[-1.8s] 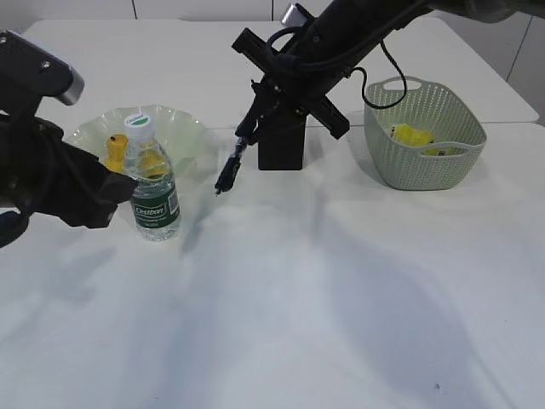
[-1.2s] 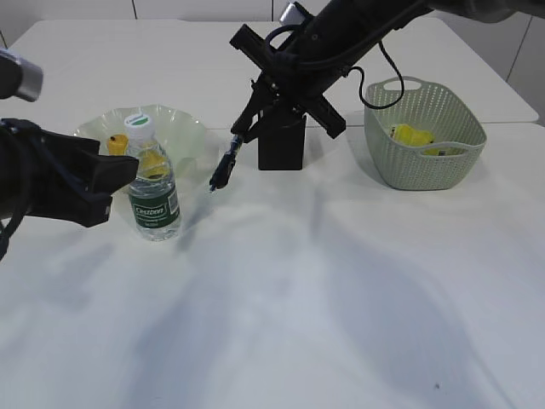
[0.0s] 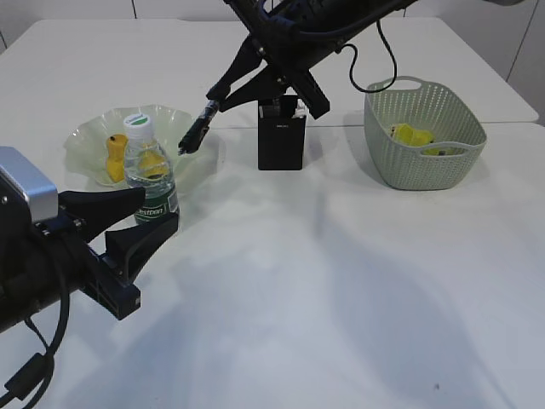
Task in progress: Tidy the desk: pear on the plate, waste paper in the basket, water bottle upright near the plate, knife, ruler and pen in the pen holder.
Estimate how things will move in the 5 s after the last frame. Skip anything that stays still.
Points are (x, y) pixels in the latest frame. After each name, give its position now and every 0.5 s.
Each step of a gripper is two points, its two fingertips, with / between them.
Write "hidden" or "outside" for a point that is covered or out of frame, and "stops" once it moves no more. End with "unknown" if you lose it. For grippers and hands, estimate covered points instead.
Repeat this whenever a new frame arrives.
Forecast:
black and clear pen: (211, 110) (207, 104) (206, 103) (216, 115) (240, 134) (253, 140) (266, 145) (275, 151) (262, 152) (247, 151) (232, 144)
robot's left gripper: (150, 203)/(176, 223) (156, 197)/(181, 224) (164, 188)/(188, 217) (160, 187)/(185, 212) (163, 191)/(188, 213) (168, 201)/(192, 222) (154, 190)/(179, 210) (138, 174)/(165, 190) (130, 146)/(162, 158) (121, 178)/(151, 182) (146, 171)/(176, 172)
robot's right gripper: (216, 96)/(222, 103) (211, 91)/(217, 99) (208, 89)/(215, 97) (219, 99)/(226, 106) (244, 116)/(251, 122) (255, 122)/(262, 127) (270, 129)/(278, 133) (273, 136)/(280, 139) (265, 140)/(272, 143) (246, 133)/(254, 137) (229, 127)/(236, 131)

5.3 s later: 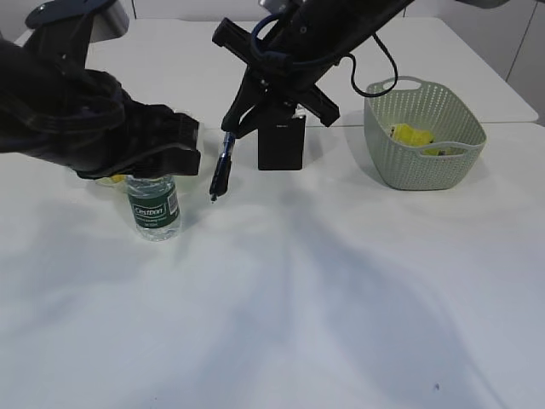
robot's left gripper: (162, 164)/(191, 162) (181, 175)/(210, 172) (195, 181)/(224, 180) (199, 186)/(228, 185) (204, 181)/(232, 179) (209, 174)/(237, 171) (214, 180)/(241, 176) (218, 181)/(245, 177) (222, 180)/(246, 176) (225, 180)/(244, 176) (228, 181)/(241, 178)

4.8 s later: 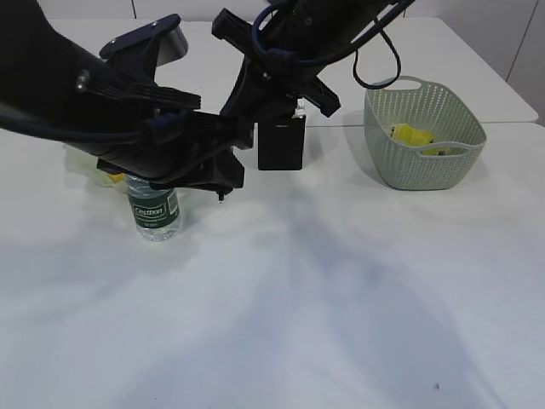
black and clear pen: (233, 142) (233, 143) (232, 143) (232, 144) (233, 145) (233, 145) (230, 143) (223, 142) (220, 143) (217, 144) (209, 145)
robot's left gripper: (228, 180)/(241, 178) (228, 181)/(241, 178) (230, 181)/(240, 179) (230, 181)/(239, 179) (230, 180)/(239, 179) (231, 180)/(239, 178) (228, 179)/(237, 178) (220, 179)/(229, 178) (218, 179)/(226, 178) (211, 181)/(219, 181) (205, 183)/(213, 183)
robot's right gripper: (225, 120)/(233, 124) (225, 120)/(233, 124) (225, 118)/(232, 123) (224, 117)/(233, 122) (221, 115)/(235, 123) (215, 112)/(235, 124) (207, 107)/(238, 126) (198, 94)/(228, 114) (193, 90)/(231, 115) (199, 85)/(238, 108) (225, 73)/(261, 96)

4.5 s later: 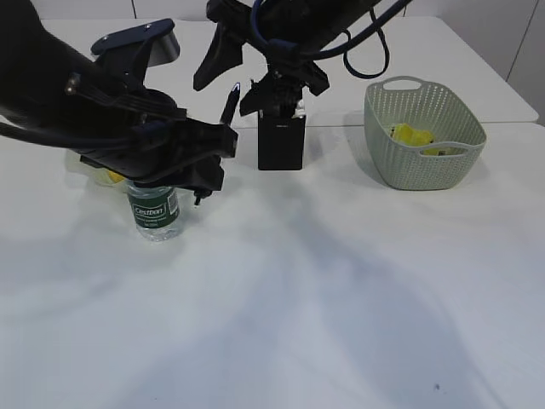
black and clear pen: (217, 144) (209, 145) (201, 145) (185, 132) (179, 116) (168, 60) (145, 0) hidden (123, 19) (134, 19) (136, 26)
robot's left gripper: (211, 181)/(219, 181) (205, 183)/(214, 182) (195, 189)/(203, 190) (162, 164)/(170, 167) (156, 152)/(163, 156) (159, 89)/(168, 92) outside outside (125, 39)/(134, 43) (132, 50)/(141, 54) (131, 62)/(140, 65)
robot's right gripper: (199, 85)/(238, 108) (223, 73)/(259, 96) (271, 99)/(306, 107) (344, 127)/(378, 115) (353, 127)/(385, 112) (353, 127)/(385, 112) (351, 127)/(383, 113) (351, 128)/(383, 113) stops

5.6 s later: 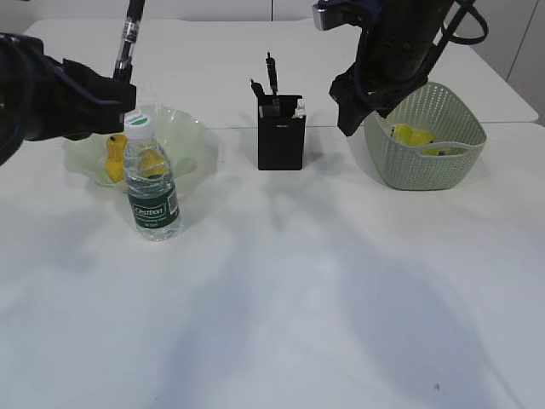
black and clear pen: (128, 44) (122, 77) (121, 116) (121, 153) (130, 133) (159, 118) (176, 122) (177, 124) (184, 111) (183, 104) (184, 101)
robot's left gripper: (119, 93)/(128, 94) (104, 132)/(112, 135) (101, 188)/(108, 194) (63, 186)/(69, 194) (59, 159)/(63, 168) (97, 133)/(100, 142) (111, 137)/(114, 145) (107, 144)/(109, 153) (118, 127)/(121, 136) (120, 117)/(123, 126) (120, 119)/(122, 127)
robot's right gripper: (348, 129)/(378, 113) (346, 129)/(377, 114) (346, 129)/(376, 114) (346, 131)/(374, 113) (330, 137)/(353, 115) (315, 138)/(330, 111) (307, 130)/(315, 100) (308, 130)/(312, 101) (298, 130)/(302, 102) (292, 123)/(291, 95) (261, 126)/(259, 97)

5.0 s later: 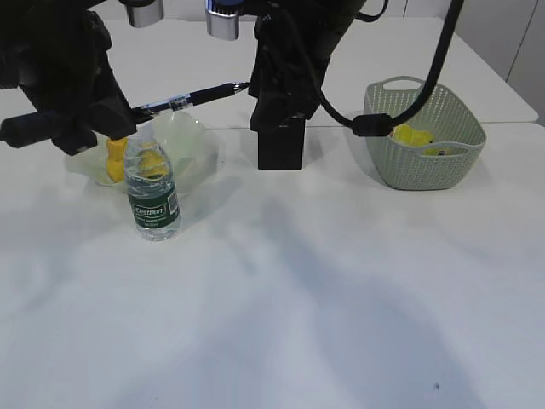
black and clear pen: (184, 101) (185, 99) (188, 95) (183, 100) (193, 111) (203, 117) (209, 123) (213, 123) (212, 127) (211, 127) (210, 111)
robot's left gripper: (120, 119)/(122, 128) (122, 117)/(124, 126) (125, 113)/(128, 121) (127, 120)/(130, 128) (135, 130)/(138, 138) (150, 138)/(152, 146) (158, 142)/(160, 149) (163, 143)/(165, 150) (161, 147)/(163, 154) (161, 147)/(162, 154) (157, 132)/(159, 139)
robot's right gripper: (260, 126)/(258, 97) (257, 116)/(255, 86) (258, 115)/(255, 85) (261, 108)/(258, 77) (262, 102)/(260, 71) (262, 102)/(260, 71) (258, 95)/(256, 64) (244, 112)/(241, 79) (251, 125)/(246, 93) (272, 122)/(267, 90) (279, 119)/(275, 88)

